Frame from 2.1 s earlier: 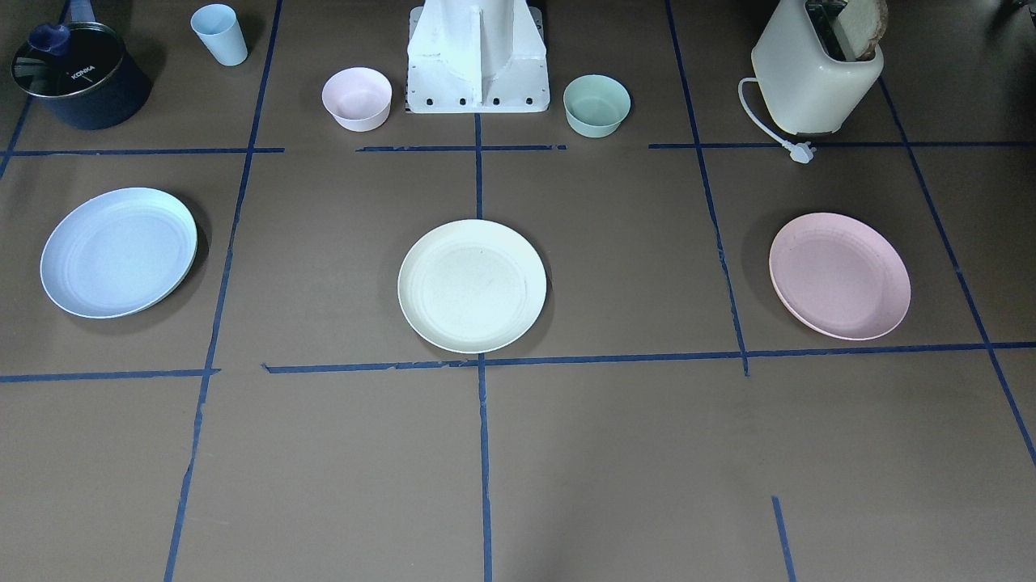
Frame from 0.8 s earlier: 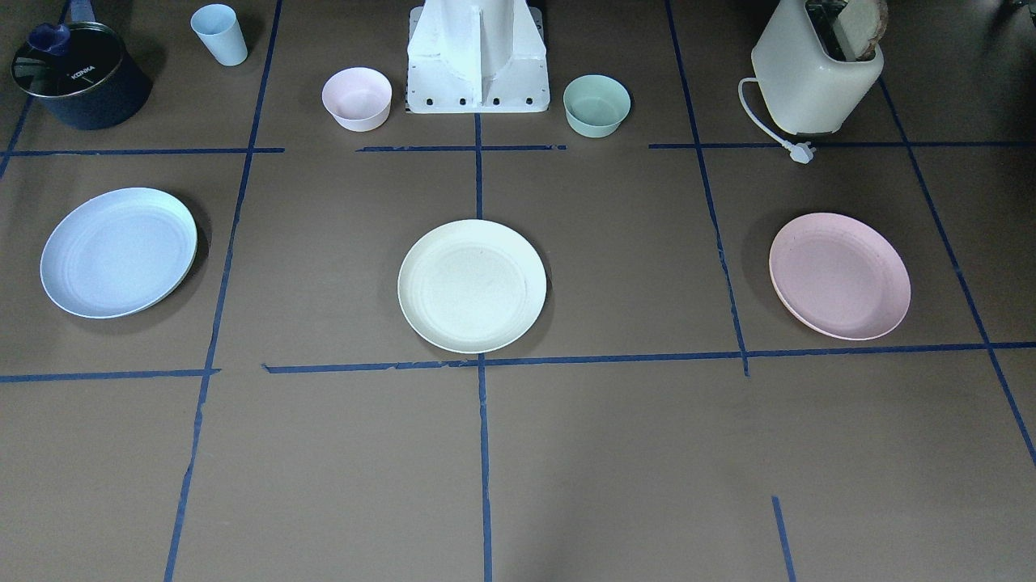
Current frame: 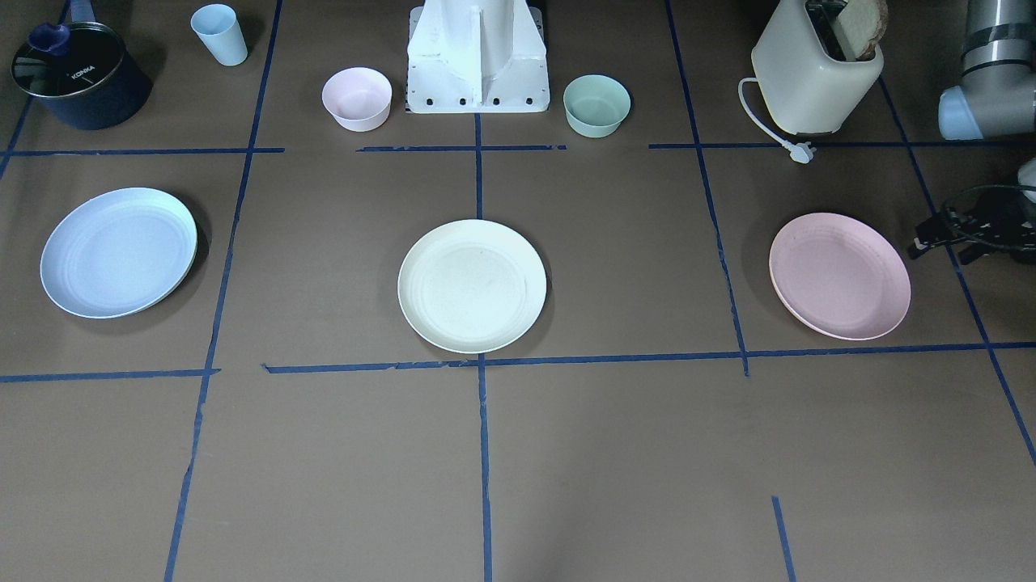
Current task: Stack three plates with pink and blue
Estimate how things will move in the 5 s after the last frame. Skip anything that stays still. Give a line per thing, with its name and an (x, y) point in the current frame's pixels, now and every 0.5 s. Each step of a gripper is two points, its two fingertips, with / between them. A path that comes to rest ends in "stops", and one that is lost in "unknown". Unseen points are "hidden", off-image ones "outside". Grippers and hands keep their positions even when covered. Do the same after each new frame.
pink plate: (840, 276) (841, 274) (816, 274) (737, 275) (657, 276) (570, 276) (482, 276) (472, 279) stops
robot's left gripper: (958, 261)/(910, 256) (920, 259)/(879, 257) (893, 262)/(885, 262) (855, 256)/(853, 256) (713, 262)/(710, 262) (572, 263)/(569, 264) (541, 251)/(537, 251) (614, 262)/(571, 262) (854, 301)/(794, 289) outside/(1008, 227) outside

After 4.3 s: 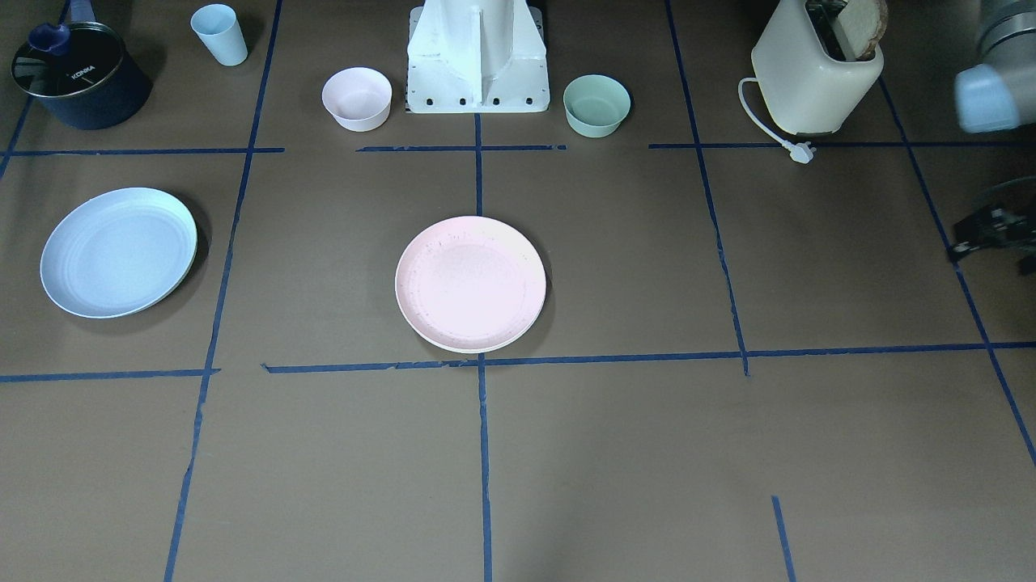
light blue plate: (118, 252) (118, 252) (118, 252) (119, 252) (120, 250) (122, 248) (153, 253) (230, 263) (329, 270) (427, 278) (471, 281)
robot's left gripper: (1010, 271)/(946, 259) outside outside stops
robot's right gripper: outside outside outside (26, 270)/outside (62, 266)/(11, 272) (54, 271)/(44, 272) (72, 260)/(68, 261) (182, 276)/(179, 276) (348, 284)/(345, 284) (397, 273)/(393, 273) (408, 277)/(377, 274)

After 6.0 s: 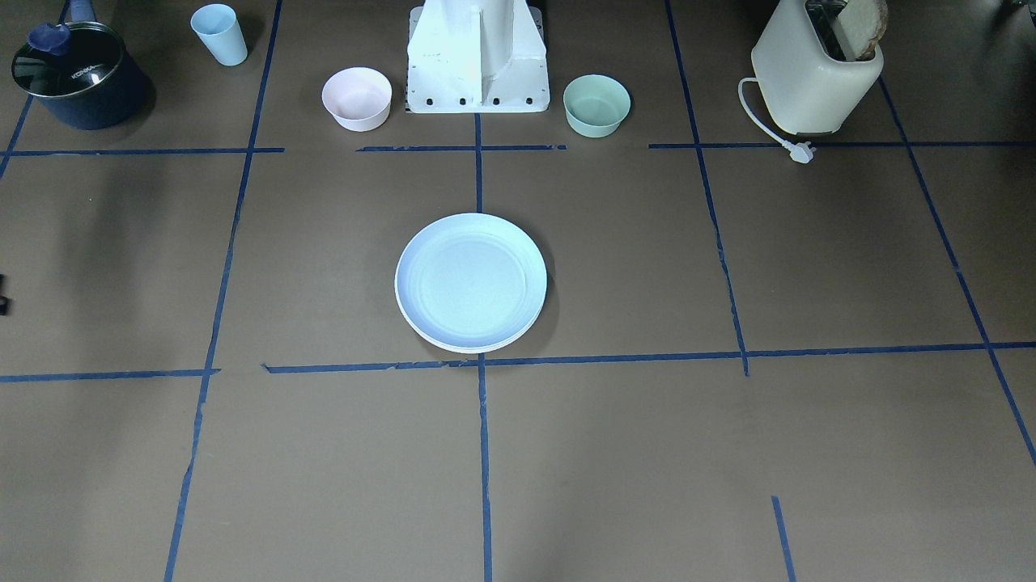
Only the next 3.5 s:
robot's right gripper: (1, 326)/outside outside outside outside outside outside stops

